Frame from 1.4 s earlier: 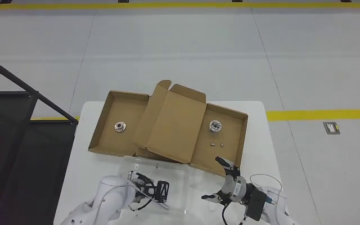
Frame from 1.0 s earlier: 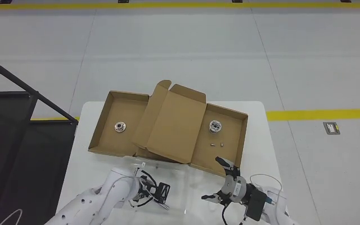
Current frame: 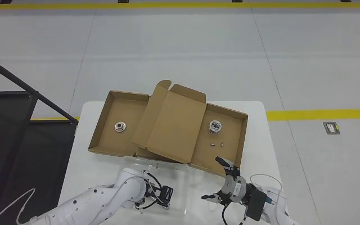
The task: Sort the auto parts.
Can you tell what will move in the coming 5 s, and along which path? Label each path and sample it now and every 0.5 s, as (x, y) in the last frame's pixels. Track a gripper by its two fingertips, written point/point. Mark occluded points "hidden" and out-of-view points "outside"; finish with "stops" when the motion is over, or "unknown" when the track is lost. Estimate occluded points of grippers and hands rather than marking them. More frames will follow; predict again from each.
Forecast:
metal rod: (149, 197) (149, 197) (150, 196) (157, 189) (156, 178) (150, 172) (146, 162) (141, 144) (128, 125) (123, 120) (124, 119)
robot's left gripper: (151, 182)/(141, 206) (149, 184)/(143, 202) (149, 188)/(146, 196) (154, 187)/(153, 188) (157, 176)/(157, 177) (152, 172)/(153, 173) (154, 163)/(154, 164) (144, 148)/(145, 149) (125, 122)/(126, 123) (124, 121)/(125, 121) (119, 111)/(119, 111)

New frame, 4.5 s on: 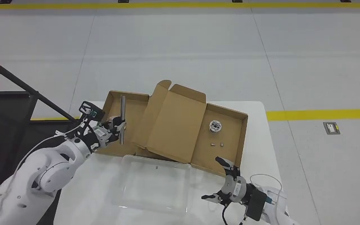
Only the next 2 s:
metal rod: (123, 120) (124, 119) (126, 118) (129, 120) (132, 122)
robot's left gripper: (124, 121)/(125, 121) (119, 111)/(119, 111) (127, 117)/(128, 117) (127, 120)/(132, 120) (121, 112)/(139, 114)

